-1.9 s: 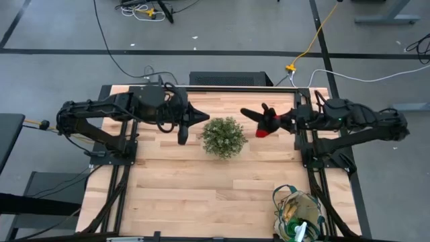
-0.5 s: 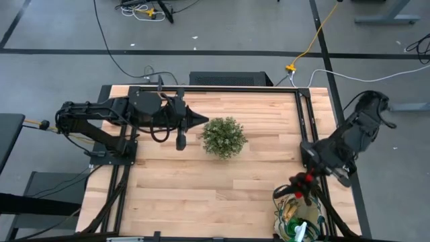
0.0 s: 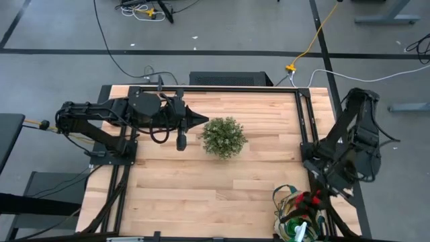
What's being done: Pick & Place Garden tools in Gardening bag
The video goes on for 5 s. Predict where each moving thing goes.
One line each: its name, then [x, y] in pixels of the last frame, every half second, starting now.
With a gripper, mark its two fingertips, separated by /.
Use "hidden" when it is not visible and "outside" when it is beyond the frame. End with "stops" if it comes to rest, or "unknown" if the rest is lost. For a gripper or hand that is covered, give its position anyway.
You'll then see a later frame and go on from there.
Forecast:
black and red glove: [304, 206] [306, 214] [305, 214] [304, 214] [303, 214] [301, 214] stops
robot's right gripper: [311, 204]/[310, 203] [316, 212]/[316, 211] [313, 209]/[313, 209] [312, 211]/[311, 210] [313, 210]/[307, 206] [315, 212]/[304, 202] [304, 191]/[298, 183] [293, 167]/[293, 167] [289, 164]/[289, 164] [279, 163]/[279, 163] [275, 166]/[275, 166]

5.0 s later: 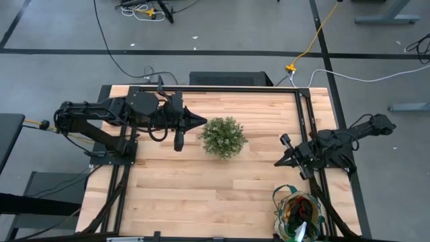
robot's right gripper: [275, 166]/[275, 166] [273, 163]/[273, 163] [270, 157]/[270, 157] [266, 149]/[266, 149] [265, 146]/[265, 146] [265, 147]/[265, 146] [296, 102]/[296, 103] [290, 104]/[290, 104] [289, 104]/[289, 104] [268, 132]/[268, 131] [270, 141]/[270, 140]

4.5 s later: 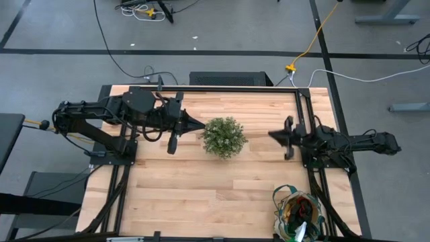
robot's left gripper: [205, 126]/[205, 126] [206, 123]/[206, 123] [206, 122]/[206, 122] [206, 122]/[206, 122] [206, 119]/[206, 119] [211, 121]/[211, 121] [214, 124]/[214, 124] [201, 131]/[201, 131] [174, 137]/[174, 137] [169, 142]/[169, 142] [169, 145]/[169, 146]
robot's right gripper: [268, 132]/[268, 131] [270, 141]/[270, 140] [269, 139]/[269, 138] [269, 145]/[269, 144] stops

